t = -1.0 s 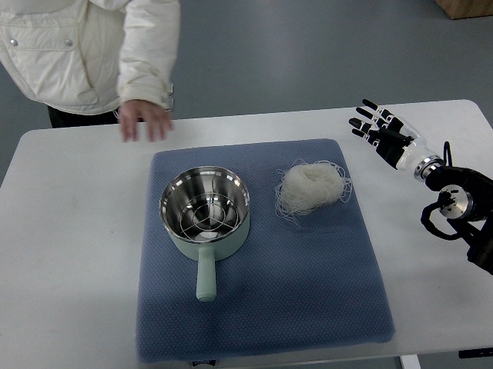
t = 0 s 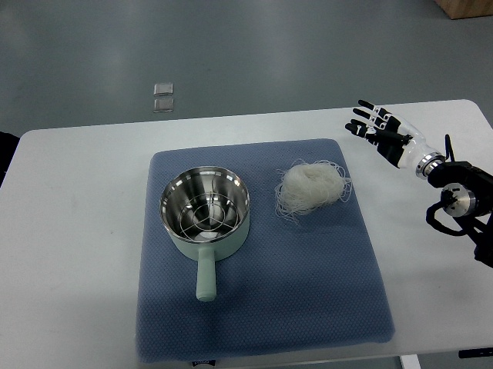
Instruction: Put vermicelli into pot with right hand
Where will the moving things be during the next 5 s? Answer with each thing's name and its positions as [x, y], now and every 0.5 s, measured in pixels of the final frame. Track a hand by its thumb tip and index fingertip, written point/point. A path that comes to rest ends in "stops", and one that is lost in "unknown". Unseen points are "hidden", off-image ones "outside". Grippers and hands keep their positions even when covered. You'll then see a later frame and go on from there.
white vermicelli bundle: [312, 188] [312, 188] [312, 188] [312, 188] [312, 189] [289, 188] [251, 186] [213, 183] [203, 207] stops
black and white robot hand: [367, 136]/[359, 101] [318, 145]/[314, 99] [315, 183]/[280, 138] [318, 200]/[282, 161] [316, 203]/[288, 172] [291, 198]/[268, 171] [254, 195]/[228, 167] [217, 191]/[188, 162] [220, 200]/[166, 155] [262, 99]/[254, 39] [357, 103]/[361, 77]

